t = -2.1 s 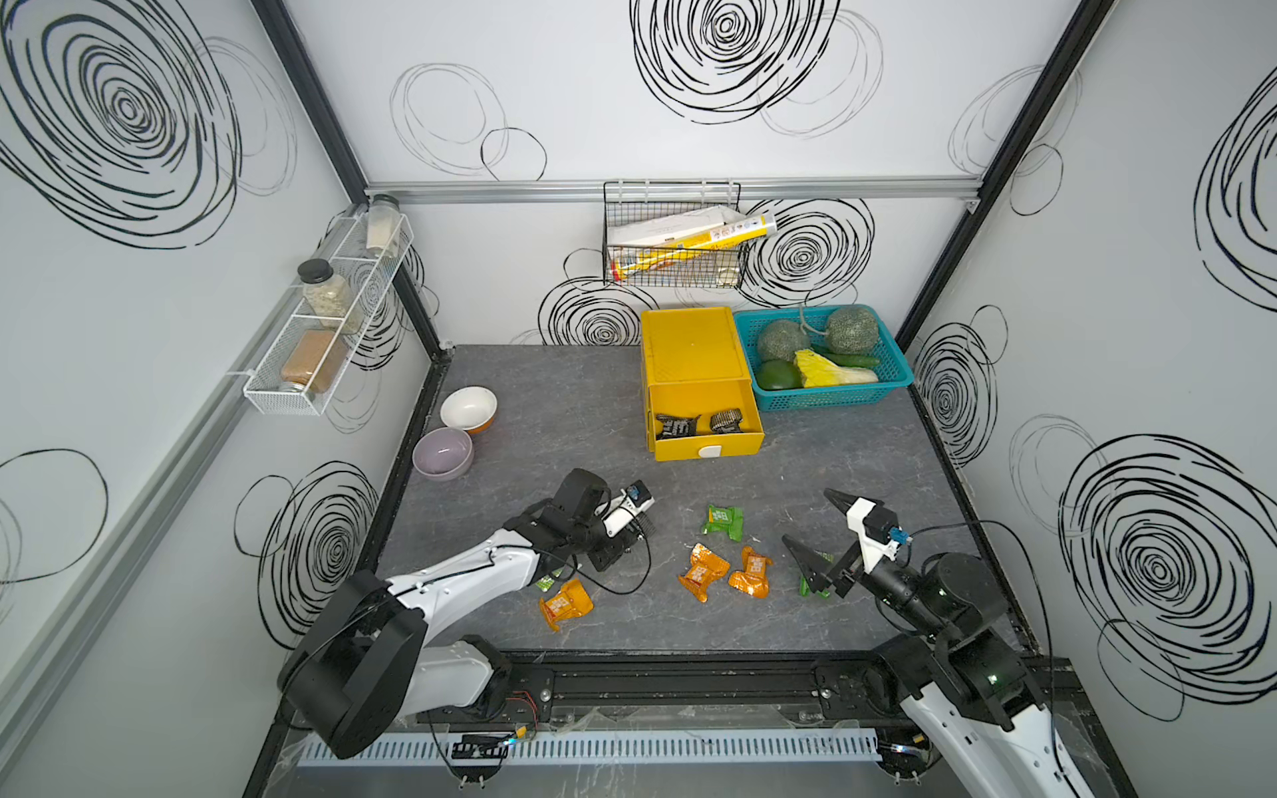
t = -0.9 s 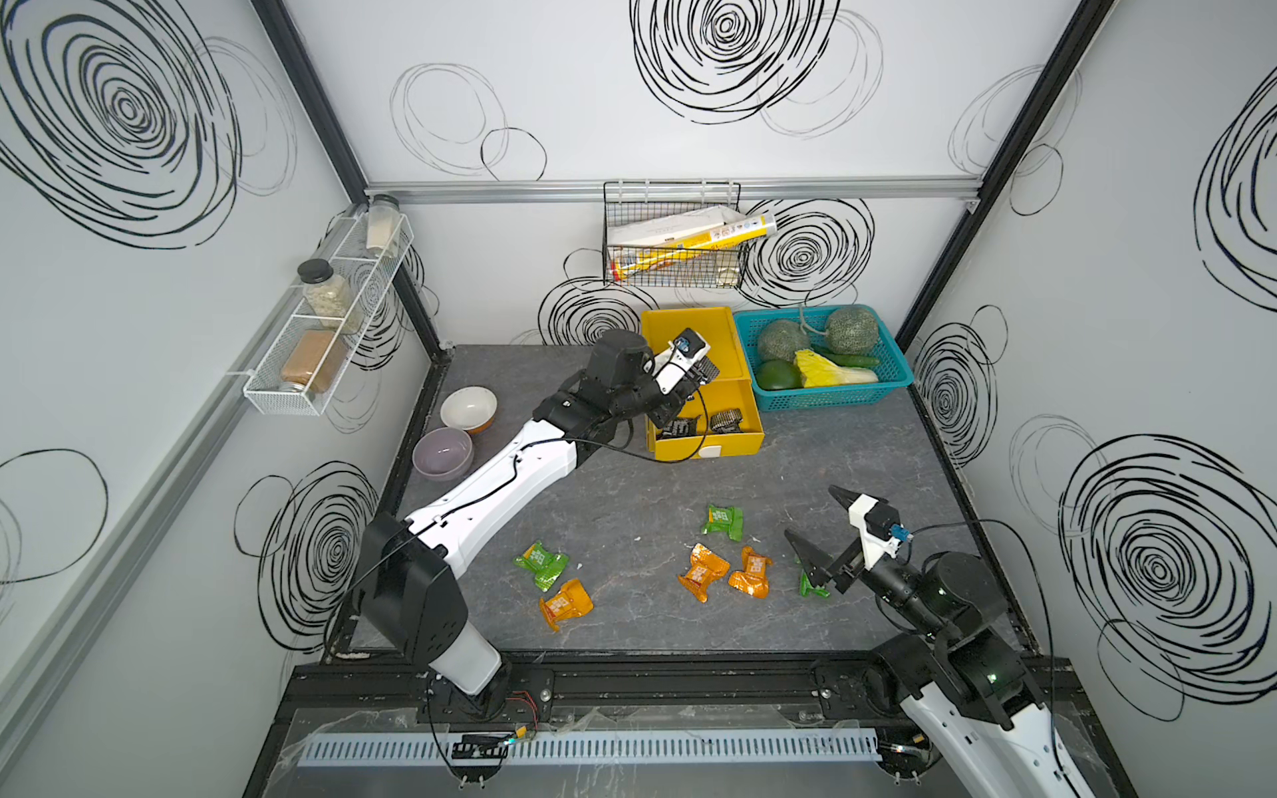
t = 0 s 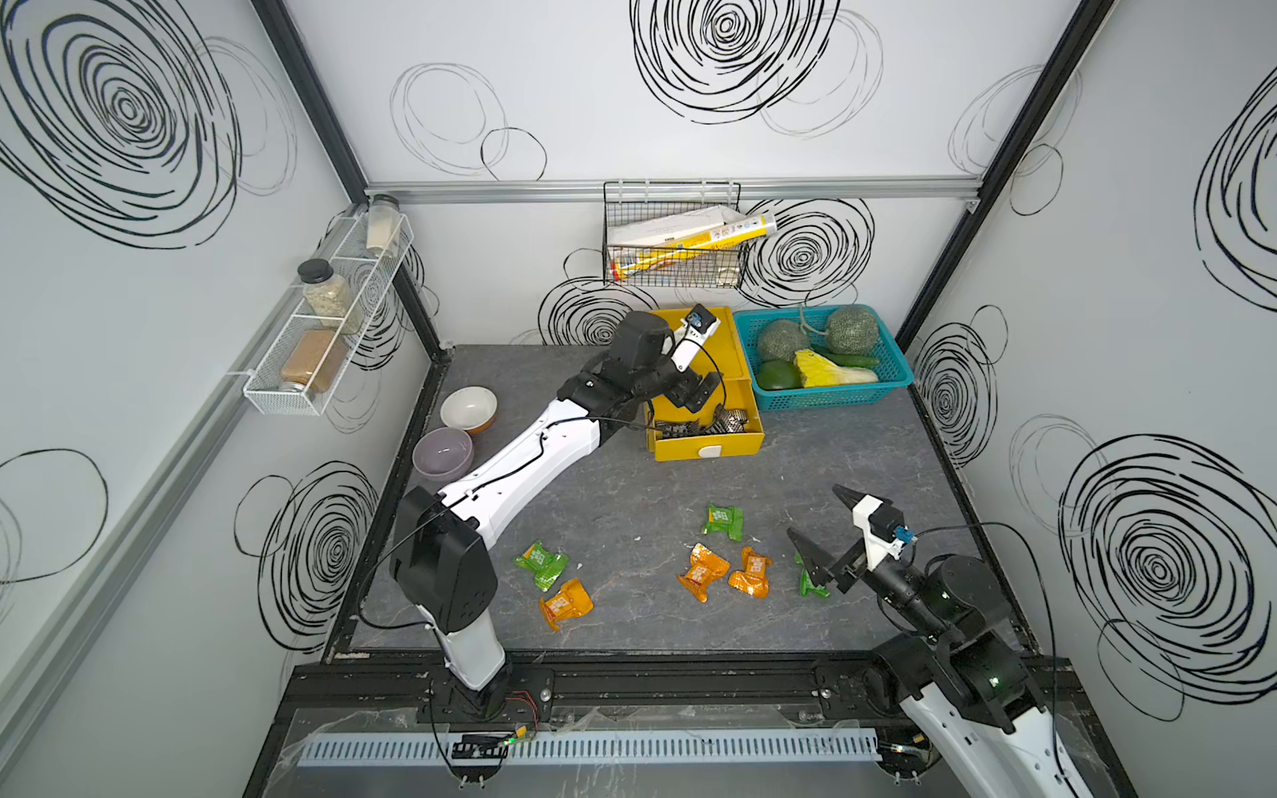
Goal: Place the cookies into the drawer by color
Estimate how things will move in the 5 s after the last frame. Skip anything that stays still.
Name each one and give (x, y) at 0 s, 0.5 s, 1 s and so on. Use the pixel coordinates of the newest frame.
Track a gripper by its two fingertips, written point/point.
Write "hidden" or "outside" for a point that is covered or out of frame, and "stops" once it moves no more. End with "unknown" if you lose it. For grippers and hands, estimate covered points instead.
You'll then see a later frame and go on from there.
black cookie packet: (722, 421) (720, 419) (720, 419) (720, 419) (720, 419) (720, 417) (716, 406) (708, 389) hidden hidden hidden
yellow drawer: (704, 421) (704, 421) (704, 421) (704, 421) (704, 421) (704, 419) (701, 409) (696, 391) (694, 381) stops
robot's left gripper: (679, 339)/(719, 374) (648, 318)/(692, 343) (629, 312)/(672, 331) (629, 325)/(671, 344) stops
robot's right gripper: (787, 531)/(829, 489) (788, 526)/(831, 487) (776, 504)/(810, 478) (750, 489)/(777, 472) (720, 473)/(745, 462) (719, 451)/(738, 446) (712, 430)/(727, 427) (698, 411)/(713, 408) (695, 396)/(709, 394) (691, 390)/(706, 389) (701, 414)/(722, 416)

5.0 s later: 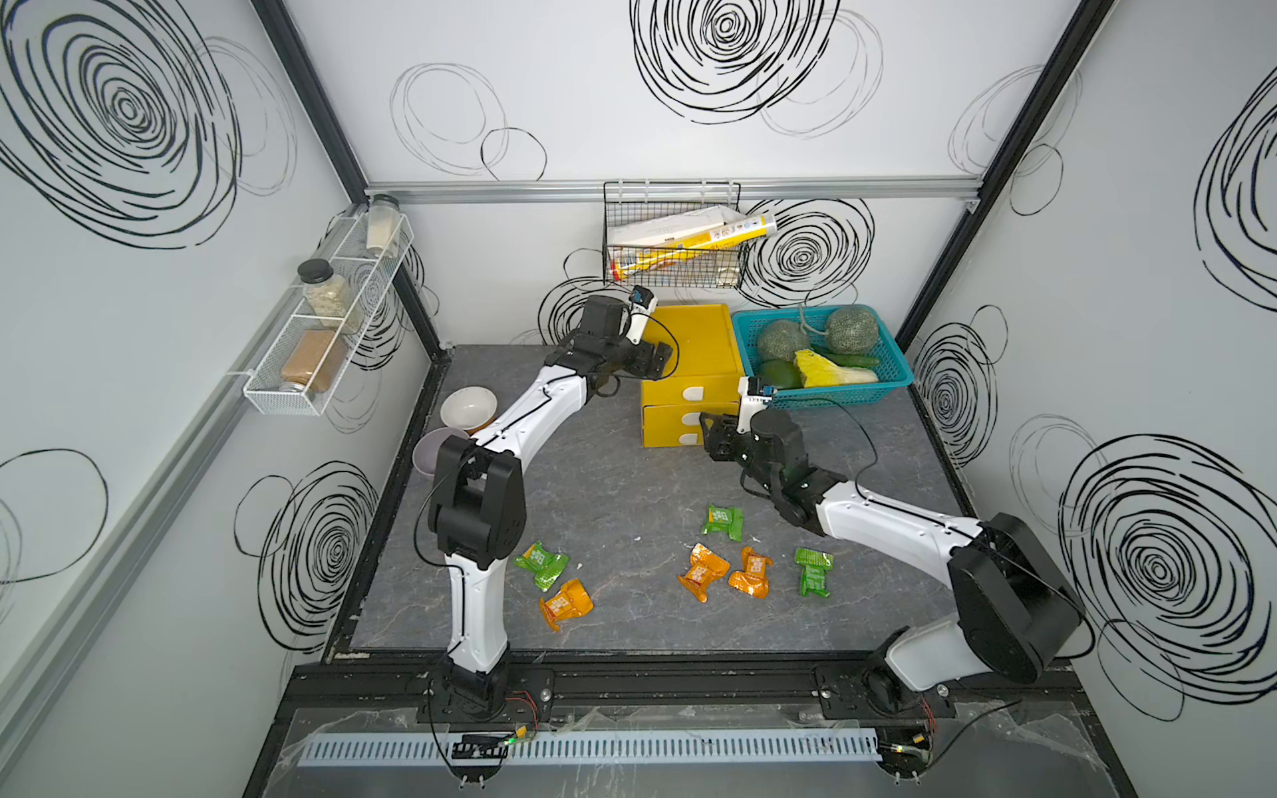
robot's right gripper: (701, 415)/(722, 416) (690, 428)/(709, 443) (691, 423)/(700, 443) (687, 408)/(691, 429) (691, 407)/(691, 428) (693, 409)/(693, 428) (691, 405)/(690, 422) (694, 403)/(693, 419) (696, 405)/(696, 417) (695, 408)/(695, 419) (698, 423)/(698, 434)

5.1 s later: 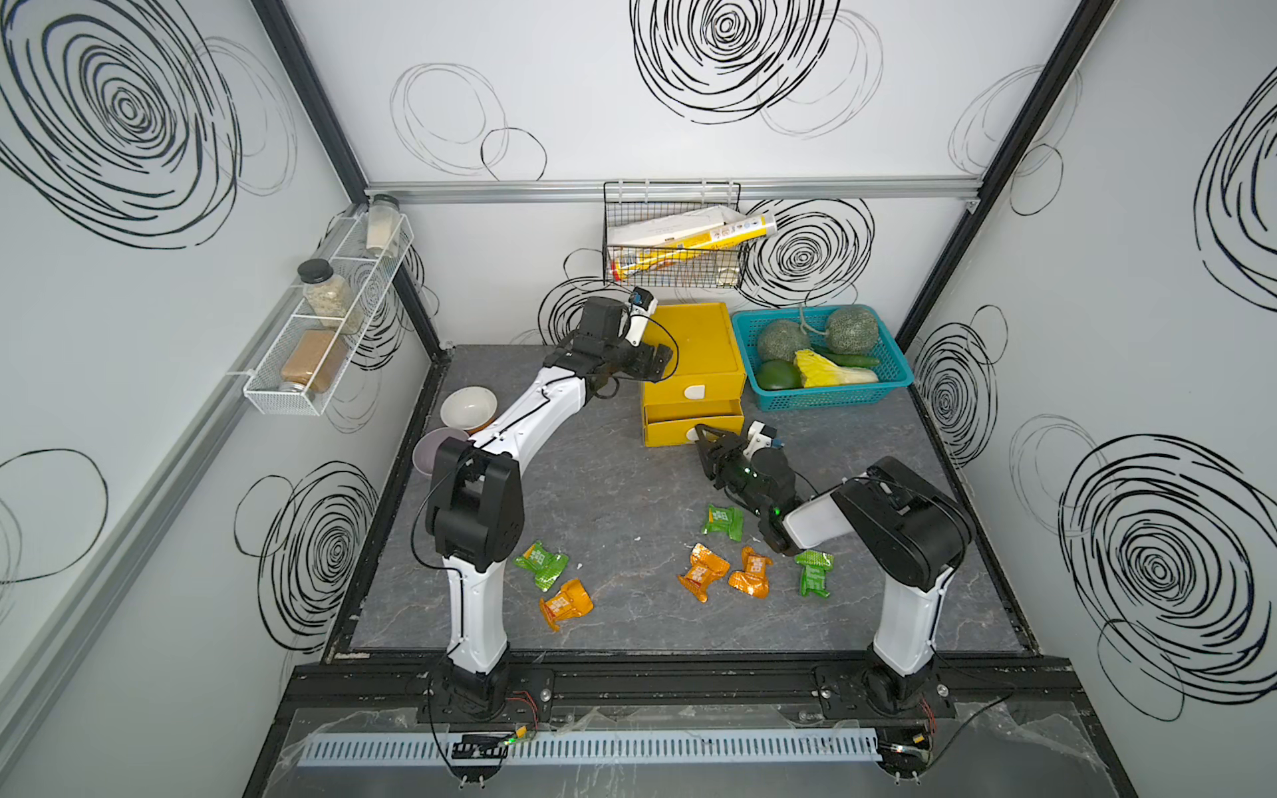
robot's left gripper: (632, 336)/(672, 355) (631, 338)/(671, 357) (631, 339)/(671, 357) (630, 340)/(670, 358) (625, 326)/(668, 345) (602, 343)/(649, 369) (589, 414)/(631, 447) (580, 439)/(618, 469) stops
robot's right gripper: (698, 426)/(698, 437) (701, 445)/(701, 456) (701, 453)/(701, 465) (709, 449)/(714, 471) (728, 473)/(756, 489) (716, 487)/(760, 497) (709, 502)/(754, 508) (703, 504)/(748, 507) (707, 512)/(747, 513) (717, 516)/(744, 517) (723, 519)/(744, 520)

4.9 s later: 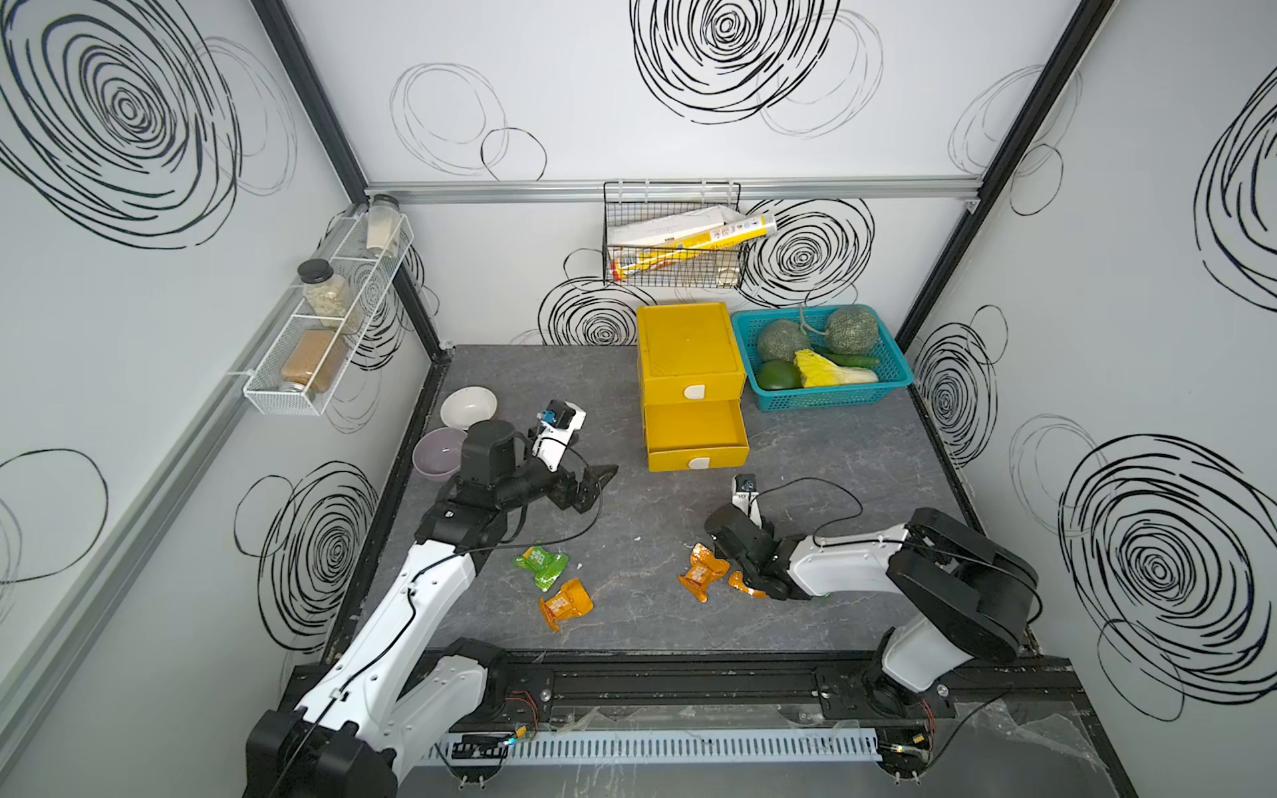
green cookie packet: hidden hidden (774, 516) (771, 480) (745, 433) (729, 411) (720, 431) stops
robot's left gripper: (577, 438)/(615, 468) (575, 437)/(614, 467) (573, 436)/(612, 466) (571, 436)/(610, 465) (571, 436)/(610, 465) (571, 435)/(611, 466) (571, 436)/(611, 467) (572, 435)/(611, 468) (575, 437)/(612, 471) (572, 439)/(606, 478) (579, 460)/(599, 508)
robot's right gripper: (721, 519)/(742, 519) (733, 514)/(754, 515) (761, 516)/(783, 518) (753, 480)/(777, 479) (727, 432)/(750, 429) (713, 409)/(737, 406) (704, 408)/(743, 403) (722, 418)/(768, 413) (756, 444)/(811, 433) (782, 481)/(836, 463) (782, 512)/(831, 481)

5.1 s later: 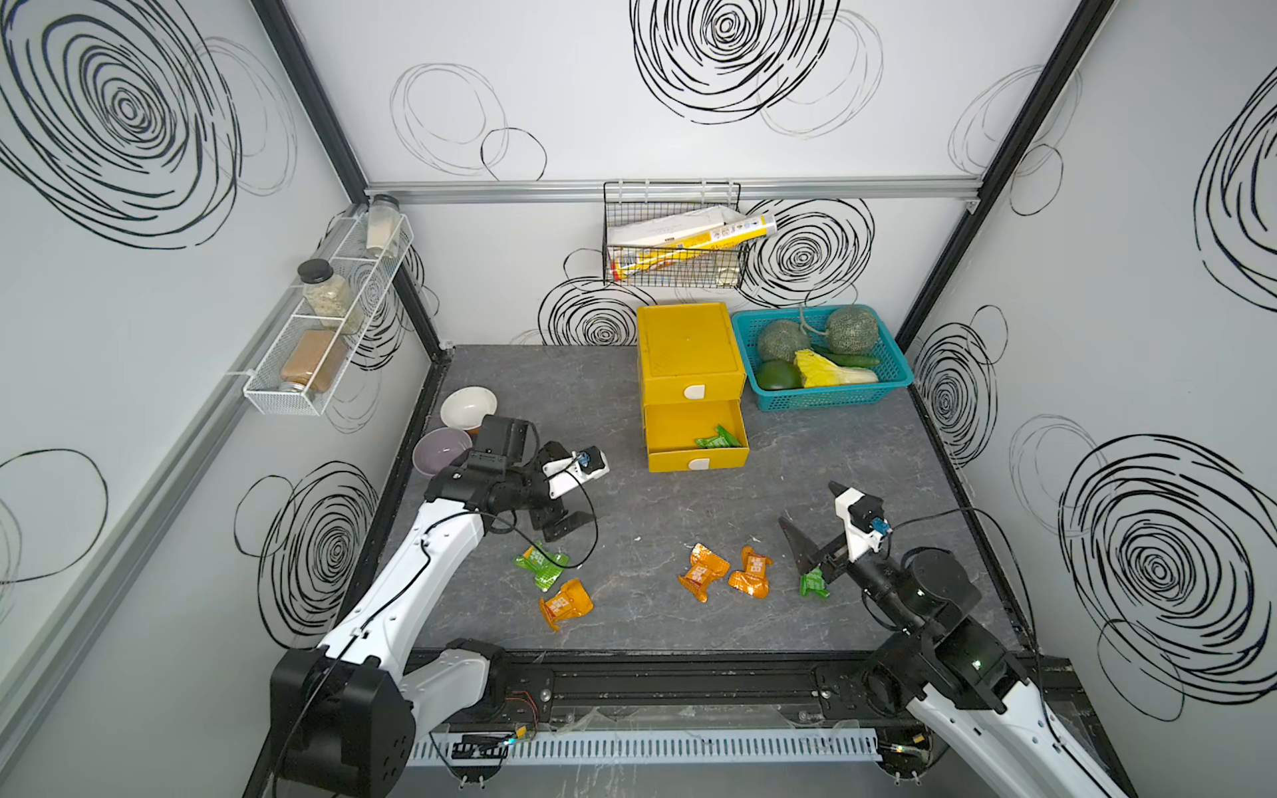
green cookie packet: (541, 565) (541, 565) (541, 569) (547, 562) (554, 552) (567, 523) (608, 487) (652, 458) (696, 429) (692, 443) (692, 443)
robot's left gripper: (577, 467)/(592, 518) (560, 507)/(556, 563) (544, 531)/(529, 584) (546, 537)/(532, 578) (542, 550)/(536, 571) (558, 508)/(555, 527) (608, 452)/(612, 471) (670, 394)/(677, 412) (676, 386)/(691, 420) (648, 362)/(679, 408) (618, 390)/(654, 434)
robot's right gripper: (778, 520)/(825, 485) (758, 559)/(790, 506) (758, 561)/(790, 506) (760, 558)/(792, 505) (760, 556)/(794, 503) (760, 556)/(794, 503) (761, 555)/(795, 503) (762, 554)/(796, 502) (763, 553)/(798, 501) (765, 550)/(801, 499) (772, 531)/(816, 489)

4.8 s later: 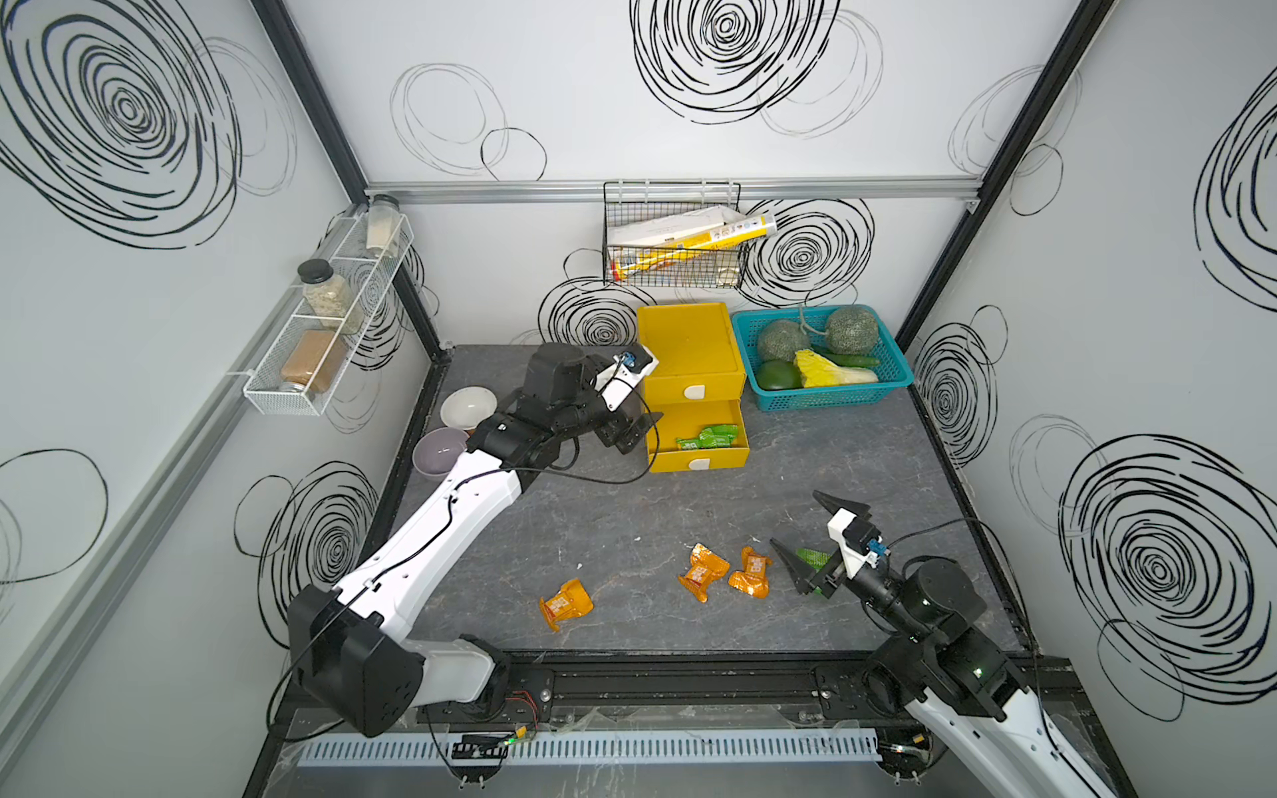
green cookie packet: (814, 573) (814, 573) (814, 573) (814, 573) (814, 573) (814, 573) hidden hidden hidden (758, 459) (721, 430)
robot's left gripper: (624, 372)/(660, 415) (609, 417)/(644, 459) (591, 433)/(626, 470) stops
robot's right gripper: (770, 541)/(810, 495) (786, 502)/(835, 472) (791, 489)/(830, 496) (789, 534)/(829, 552) (792, 553)/(835, 575) (789, 566)/(832, 585) (796, 574)/(831, 588) (801, 571)/(822, 579) (799, 555)/(818, 561) (770, 503)/(788, 506) (715, 433)/(733, 434)

